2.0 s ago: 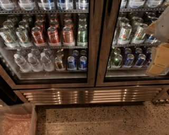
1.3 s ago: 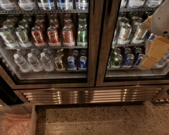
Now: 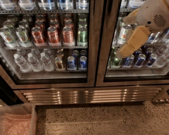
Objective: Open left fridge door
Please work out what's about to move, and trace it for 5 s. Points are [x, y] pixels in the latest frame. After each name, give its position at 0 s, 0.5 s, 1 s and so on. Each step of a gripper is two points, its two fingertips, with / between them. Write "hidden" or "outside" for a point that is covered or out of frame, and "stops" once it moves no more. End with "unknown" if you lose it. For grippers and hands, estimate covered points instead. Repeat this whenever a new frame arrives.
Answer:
gripper with yellow fingers: [118, 55]/[123, 21] [104, 46]/[112, 13] [102, 42]/[112, 11] [98, 39]/[108, 8] [93, 35]/[105, 5] [90, 32]/[103, 4] [88, 32]/[102, 3] [84, 31]/[102, 4] [82, 29]/[102, 3] [82, 29]/[102, 3] [82, 30]/[101, 4]

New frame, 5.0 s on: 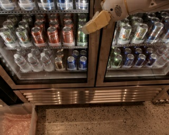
gripper with yellow fingers: [82, 30]/[101, 4] [82, 27]/[100, 5] [83, 21]/[99, 5] [86, 17]/[98, 6] [87, 16]/[98, 6] [89, 15]/[98, 6] [90, 14]/[99, 6] [90, 13]/[99, 6] [91, 12]/[99, 5] stops

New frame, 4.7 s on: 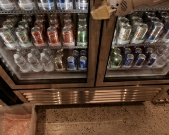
steel-framed glass fridge door: [50, 42] [50, 42] [50, 43] [50, 44] [50, 45] [50, 46] stops
gripper with yellow fingers: [91, 12]/[99, 5] [92, 12]/[99, 5] [91, 12]/[99, 6] [90, 14]/[99, 6] [89, 16]/[99, 9] [89, 18]/[99, 10] [89, 18]/[99, 11] [89, 21]/[99, 13] [92, 27]/[101, 17] [98, 45]/[106, 26] [98, 51]/[105, 25]

